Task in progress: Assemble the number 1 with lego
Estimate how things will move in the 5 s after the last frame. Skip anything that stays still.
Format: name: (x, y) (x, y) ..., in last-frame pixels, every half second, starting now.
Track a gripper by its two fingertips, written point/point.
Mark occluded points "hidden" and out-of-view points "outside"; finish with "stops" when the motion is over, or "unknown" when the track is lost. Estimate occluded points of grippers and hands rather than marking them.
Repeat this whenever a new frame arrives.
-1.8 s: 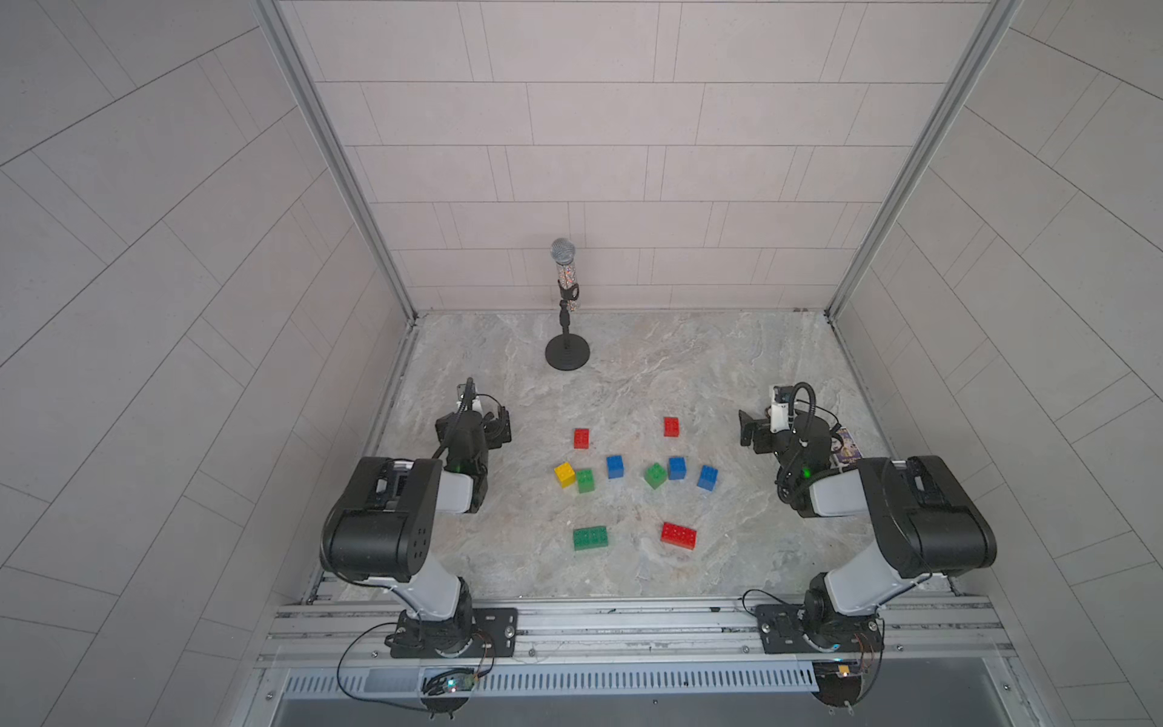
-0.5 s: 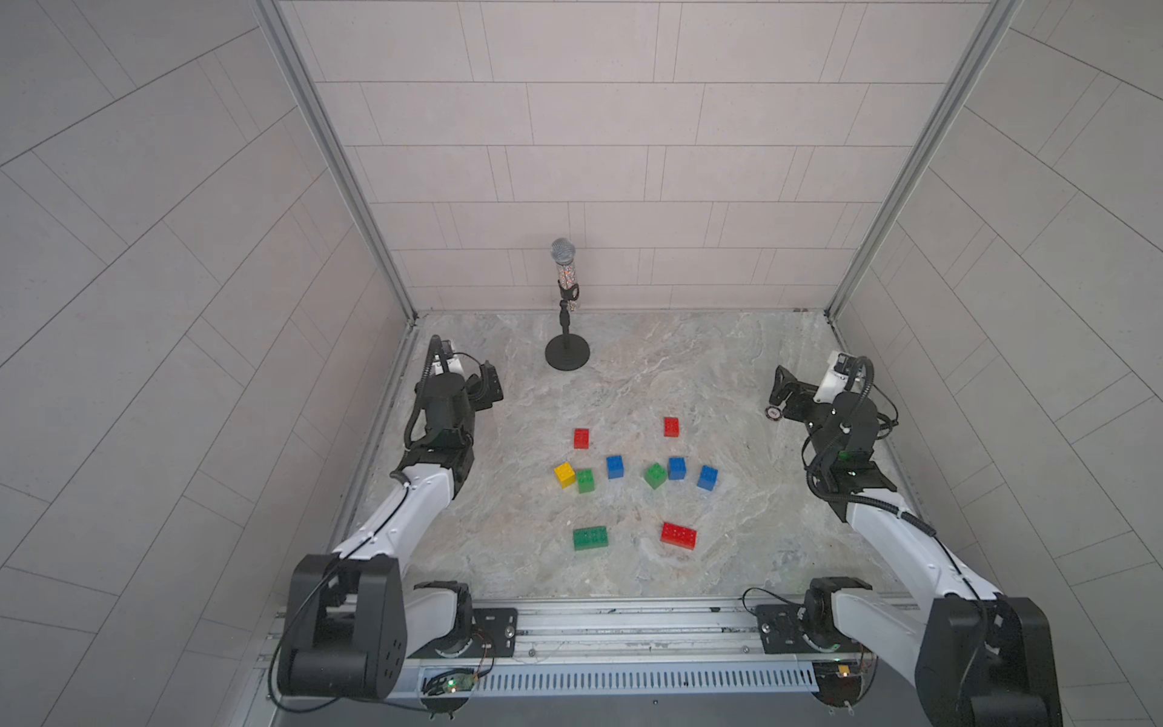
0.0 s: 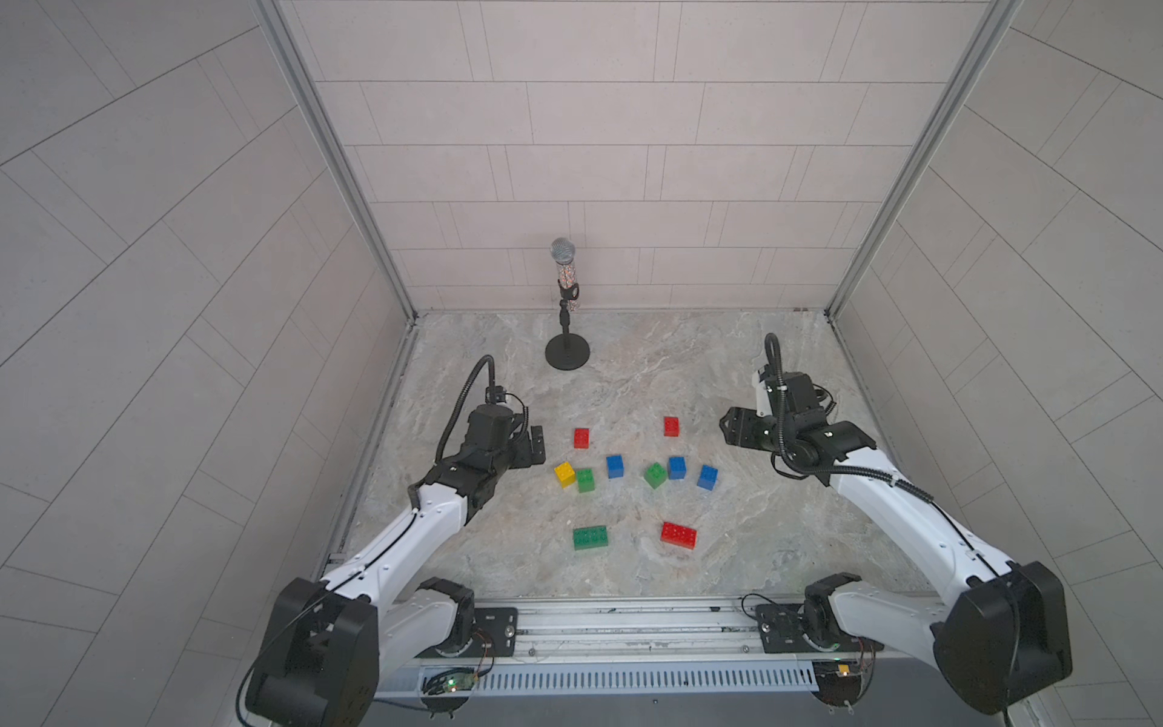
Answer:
small blue lego brick: (707, 476) (707, 476) (705, 477) (701, 487) (698, 502) hidden hidden hidden hidden hidden hidden
right gripper: (721, 427)/(734, 411) (707, 459)/(723, 455) (696, 479)/(715, 482) (693, 489)/(711, 493) (688, 508)/(706, 513) (680, 519)/(700, 524) (680, 533)/(698, 538) stops

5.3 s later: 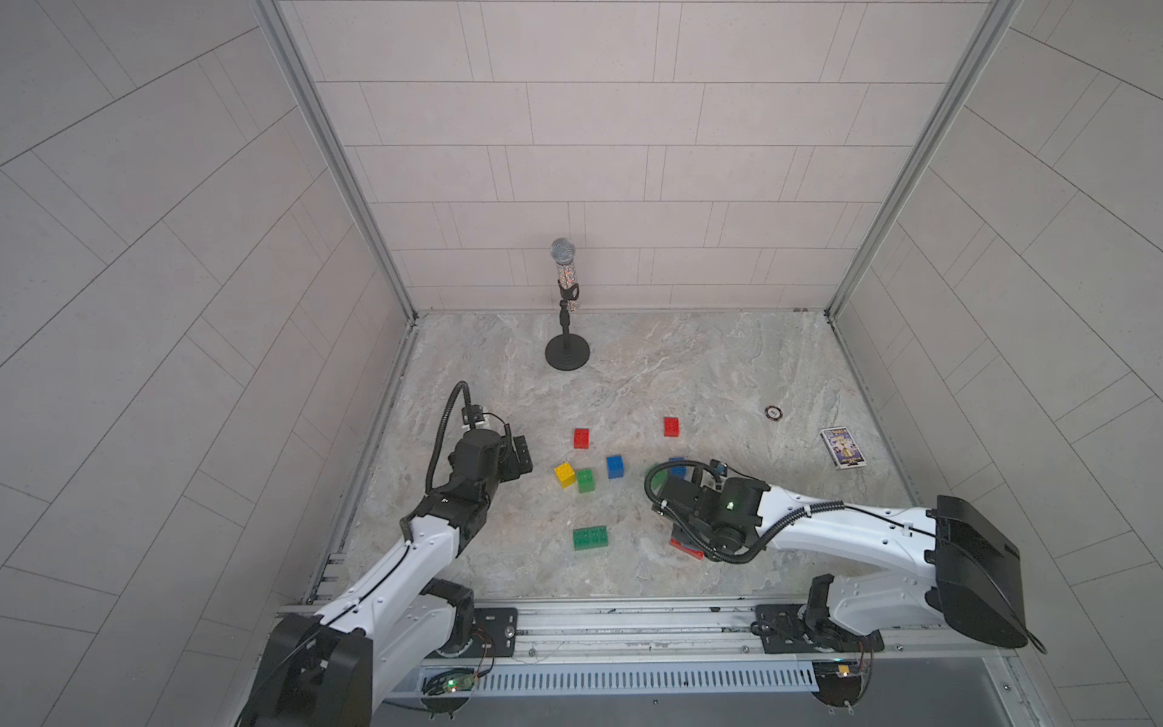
long red lego brick: (687, 543) (681, 542) hidden hidden hidden hidden hidden hidden hidden (701, 507) (701, 507)
left gripper: (502, 436)/(525, 436) (500, 436)/(523, 436) (498, 436)/(521, 436) (498, 436)/(521, 436) (498, 436)/(521, 436) (498, 436)/(521, 436) (496, 436)/(520, 436) (498, 436)/(521, 436) (505, 436)/(529, 436) (503, 445)/(543, 458) (503, 445)/(541, 458)
right gripper: (674, 533)/(694, 540) (667, 533)/(687, 540) (652, 532)/(672, 541) (644, 537)/(664, 546) (645, 539)/(665, 548) (630, 542)/(650, 551) (651, 541)/(671, 548) (705, 528)/(726, 527) (689, 513)/(710, 511) (694, 505)/(716, 502) (675, 479)/(698, 475)

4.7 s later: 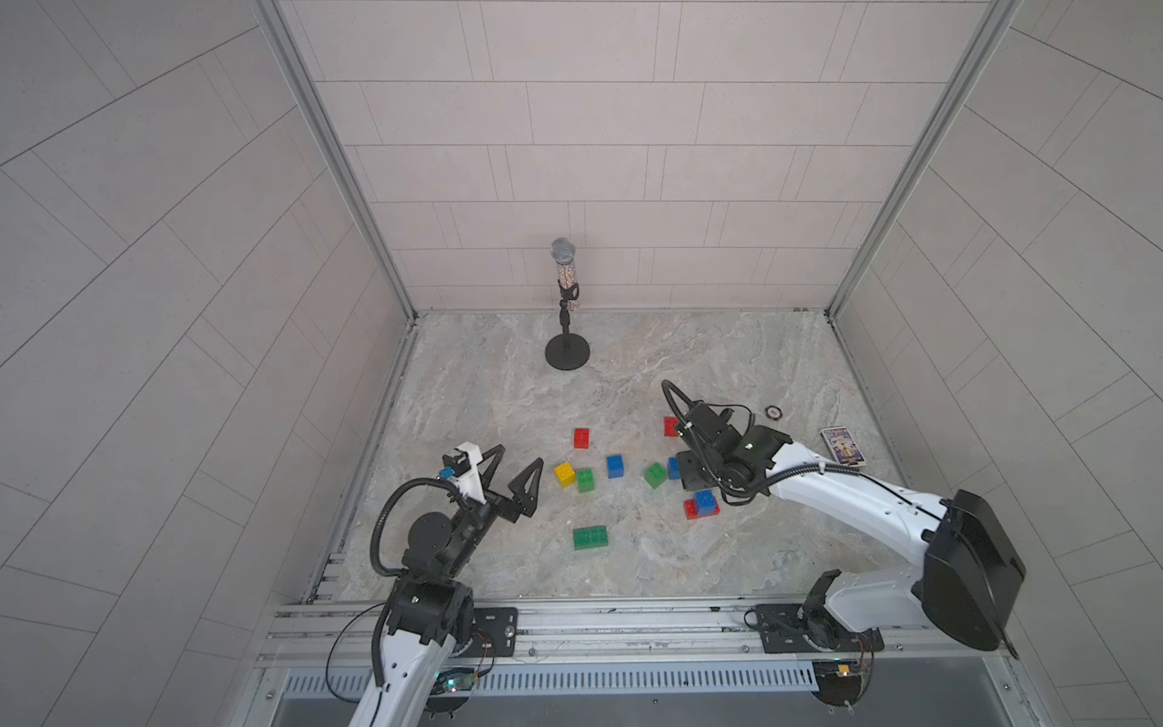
right gripper: (683, 483)/(707, 480) (670, 476)/(693, 472) (674, 470)/(695, 467) (701, 495)/(721, 490) (712, 513)/(732, 506) (705, 510)/(725, 503) (702, 505)/(721, 497) (698, 503)/(718, 496) (696, 502)/(716, 494) (677, 492)/(698, 492) (658, 481)/(679, 490)

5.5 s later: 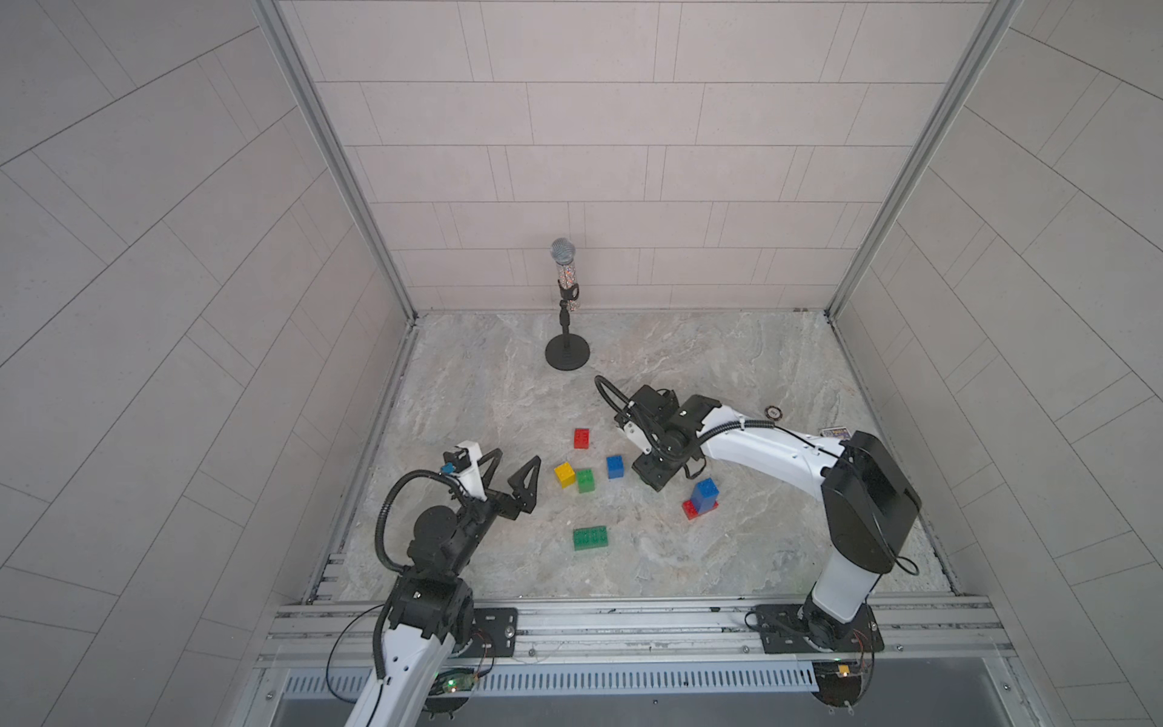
long red lego brick: (700, 503) (700, 503) (700, 503) (700, 503) (700, 503) (700, 503) (700, 503) (697, 499) (692, 493) (687, 483) (687, 483)
small blue lego brick: (705, 491) (705, 491) (705, 491) (705, 491) (705, 491) (705, 491) (705, 491) (702, 488) (698, 481) (692, 471) (692, 471)
right gripper: (638, 471)/(660, 487) (637, 471)/(657, 486) (662, 473)/(681, 487) (696, 480)/(712, 492) (699, 488)/(715, 501) (697, 487)/(713, 499) (694, 480)/(710, 494) (691, 477)/(707, 490) (687, 473)/(705, 482) (680, 470)/(704, 467) (675, 460)/(702, 455)

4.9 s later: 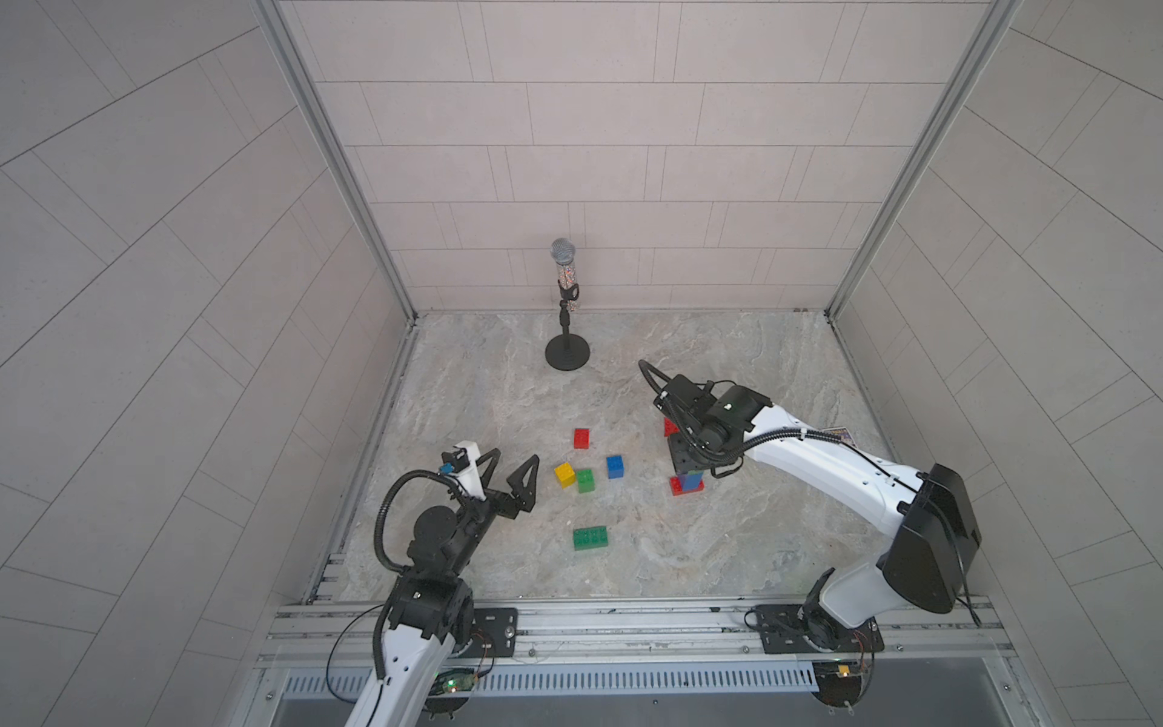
small red lego brick: (671, 425) (671, 425) (671, 425) (670, 425) (672, 427) (681, 437) (690, 446) stops
right gripper: (678, 469)/(705, 463) (668, 437)/(694, 431) (660, 420)/(686, 414) (658, 428)/(682, 423) (663, 430)/(683, 427) (680, 439)/(692, 444) (697, 448)/(701, 461) stops

